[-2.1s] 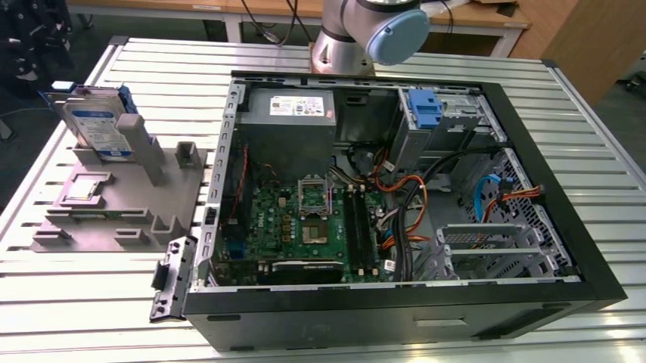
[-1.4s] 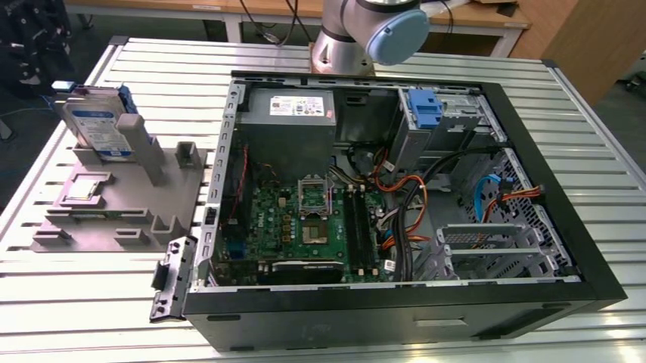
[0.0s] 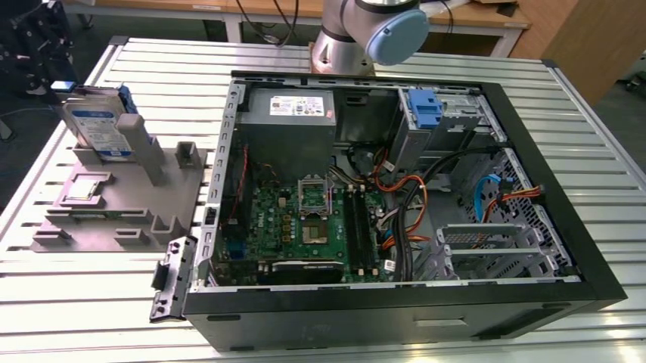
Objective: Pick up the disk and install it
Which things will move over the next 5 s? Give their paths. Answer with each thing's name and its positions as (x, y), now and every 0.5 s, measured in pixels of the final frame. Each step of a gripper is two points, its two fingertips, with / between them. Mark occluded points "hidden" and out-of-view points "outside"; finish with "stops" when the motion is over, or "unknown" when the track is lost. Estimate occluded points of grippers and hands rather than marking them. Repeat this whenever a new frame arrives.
gripper: (70, 81)/(52, 103) (71, 83)/(54, 105) (71, 83)/(54, 105) (71, 83)/(54, 105) (73, 86)/(56, 107) (74, 88)/(58, 110) (74, 90)/(59, 112) (75, 89)/(60, 111) (76, 90)/(61, 111) (76, 94)/(64, 112) (77, 96)/(65, 114)

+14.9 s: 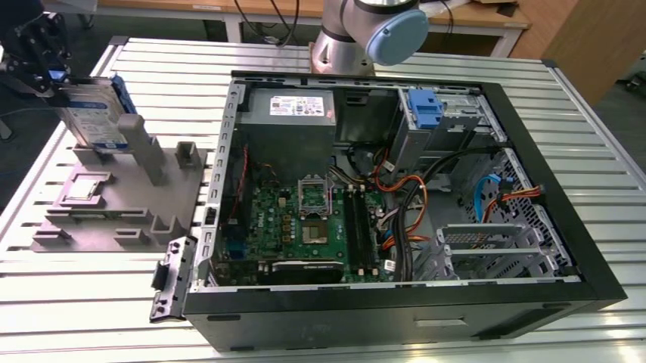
hard disk in blue caddy: (96, 115) (95, 113) (94, 111) (93, 109) (92, 108) (91, 107) (90, 105) stops
gripper: (68, 93)/(60, 105) (67, 91)/(58, 103) (65, 88)/(57, 100) (64, 86)/(55, 98) (63, 84)/(54, 96) (62, 83)/(53, 95) (61, 81)/(52, 93) (60, 80)/(51, 92) stops

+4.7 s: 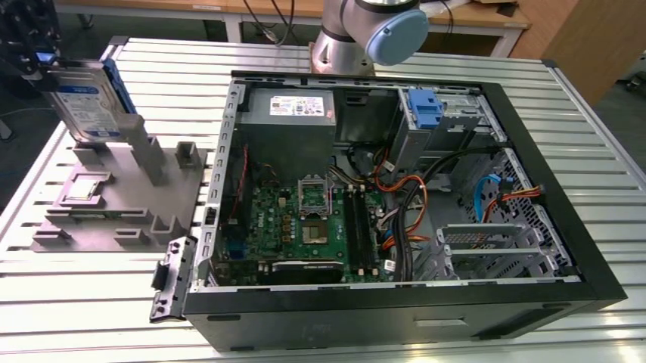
gripper: (58, 77)/(49, 89) (58, 76)/(48, 88) (57, 75)/(48, 87) (57, 75)/(47, 87) (56, 74)/(47, 86) (55, 72)/(46, 84) (54, 71)/(45, 83) (53, 69)/(44, 81) stops

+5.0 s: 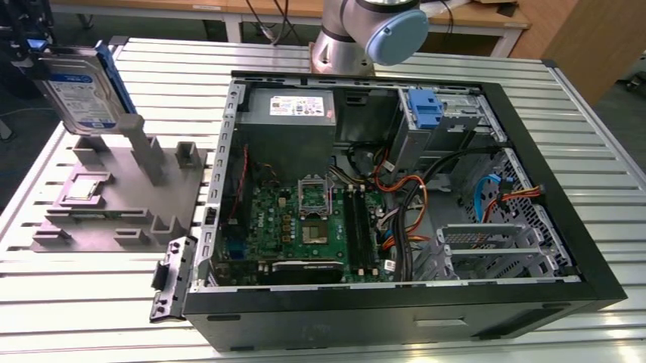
gripper: (51, 66)/(41, 78) (50, 64)/(40, 76) (49, 63)/(39, 75) (49, 62)/(39, 74) (48, 61)/(38, 73) (48, 61)/(38, 73) (48, 60)/(38, 72) (47, 59)/(37, 71) (46, 57)/(36, 69) stops

